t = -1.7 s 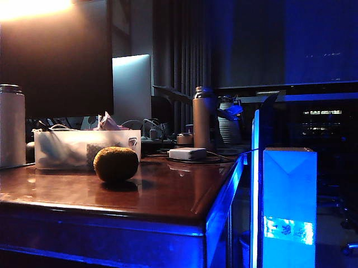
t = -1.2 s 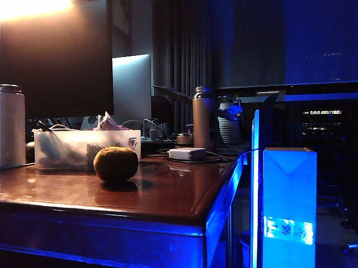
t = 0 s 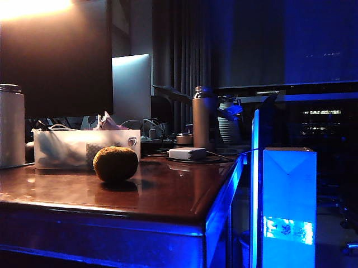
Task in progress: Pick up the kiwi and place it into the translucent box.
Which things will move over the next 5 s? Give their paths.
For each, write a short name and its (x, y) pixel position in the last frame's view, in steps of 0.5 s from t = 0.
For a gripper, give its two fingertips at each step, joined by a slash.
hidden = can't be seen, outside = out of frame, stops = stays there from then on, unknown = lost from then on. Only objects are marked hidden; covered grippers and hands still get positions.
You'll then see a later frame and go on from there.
brown kiwi: (116, 164) (116, 164) (116, 164) (116, 164) (116, 164) (118, 164) (119, 163) (115, 127) (110, 105) (108, 118) (109, 120)
robot's left gripper: outside (10, 3)/(11, 3) (10, 6)/(10, 6) (10, 5)/(10, 5) (15, 3)/(15, 3) stops
robot's right gripper: outside (255, 6)/(256, 6) (156, 72)/(156, 73) (93, 133)/(119, 122) (95, 160)/(118, 142) (93, 172)/(115, 155) (105, 173)/(118, 162) (95, 123)/(109, 112) (98, 113)/(112, 102) (95, 126)/(109, 115) (91, 121)/(115, 104)

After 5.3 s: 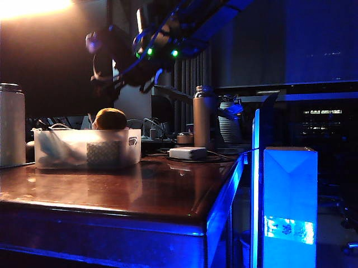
brown kiwi: (110, 121) (113, 122) (113, 123) (111, 126) stops
robot's left gripper: (14, 4)/(14, 4) (14, 5)/(14, 5) (14, 4)/(14, 4) (15, 4)/(15, 4) (15, 4)/(15, 4) (15, 4)/(15, 4) (20, 2)/(20, 2) outside stops
robot's right gripper: (93, 95)/(117, 80) (102, 78)/(121, 69) (124, 110)/(125, 110) (116, 121)/(116, 121) (111, 127)/(111, 127) (118, 103)/(118, 103) (134, 44)/(134, 44) outside outside outside outside

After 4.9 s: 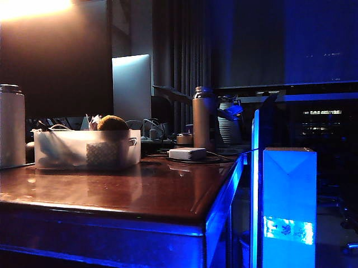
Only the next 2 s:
robot's right gripper: outside (350, 40)/(351, 40) (353, 134)/(354, 134) (353, 142)/(354, 142) (353, 142)/(354, 142)

